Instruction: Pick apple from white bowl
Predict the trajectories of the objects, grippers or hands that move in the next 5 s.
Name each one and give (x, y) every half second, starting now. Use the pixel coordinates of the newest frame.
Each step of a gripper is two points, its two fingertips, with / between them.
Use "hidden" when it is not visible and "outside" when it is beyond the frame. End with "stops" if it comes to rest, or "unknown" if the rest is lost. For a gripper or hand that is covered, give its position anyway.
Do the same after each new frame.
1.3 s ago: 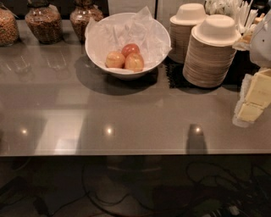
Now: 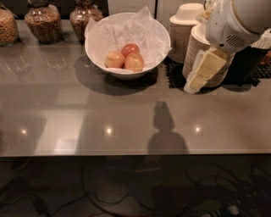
robot gripper: (190, 90)/(197, 19) (179, 82)/(188, 12) (169, 74)/(179, 6) (158, 70)/(169, 8) (147, 66)/(159, 10) (140, 63)/(153, 15) (133, 61)/(148, 20) (132, 62)/(144, 31) (131, 65)/(142, 39) (130, 70)/(140, 46) (130, 71)/(139, 51)

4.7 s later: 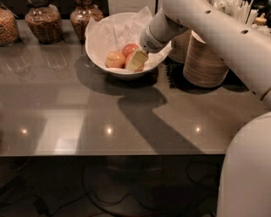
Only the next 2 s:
robot gripper: (130, 70)/(140, 48) (131, 71)/(138, 53) (132, 72)/(138, 54) (133, 72)/(138, 54) (133, 70)/(140, 52)

